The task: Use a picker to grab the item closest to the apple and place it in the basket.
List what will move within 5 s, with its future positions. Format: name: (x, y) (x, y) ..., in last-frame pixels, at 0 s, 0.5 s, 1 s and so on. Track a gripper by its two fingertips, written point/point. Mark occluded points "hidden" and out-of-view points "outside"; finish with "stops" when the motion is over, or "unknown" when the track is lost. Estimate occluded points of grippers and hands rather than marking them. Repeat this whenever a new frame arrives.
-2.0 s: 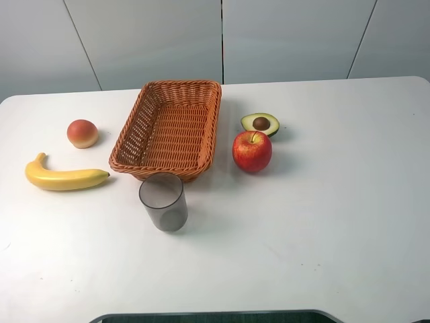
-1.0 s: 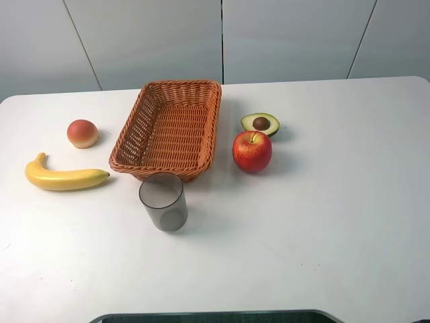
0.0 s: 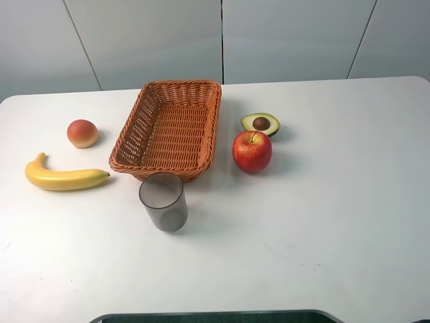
avocado half with brown pit: (260, 124) (260, 124) (260, 124) (260, 124) (260, 124) (260, 124) (260, 124) (260, 124) (261, 125) (262, 125) (269, 98)
black robot gripper: outside outside (354, 97)/(380, 87) (279, 95)/(297, 82) (246, 120)/(260, 106) (242, 128)/(256, 115) (242, 128)/(255, 115) (242, 137)/(255, 122) (244, 138)/(256, 123) (246, 135)/(255, 124) (251, 109)/(261, 97)

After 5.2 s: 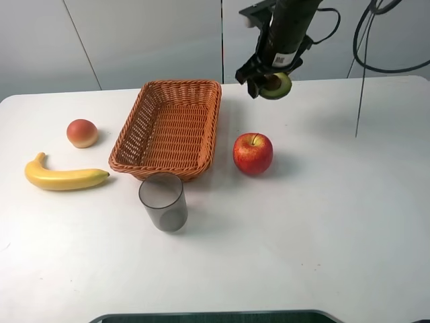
avocado half with brown pit: (272, 85) (234, 72) (206, 94) (178, 115) (177, 124) (170, 128) (167, 130) stops
black robot gripper: (253, 98)/(263, 85) (213, 85)/(225, 72) (186, 105)/(198, 93) (159, 125)/(171, 114) (159, 134)/(175, 121) (152, 133)/(182, 113) (164, 108)/(207, 86) (234, 83)/(284, 73) (310, 82)/(370, 79) (379, 87)/(420, 89) outside

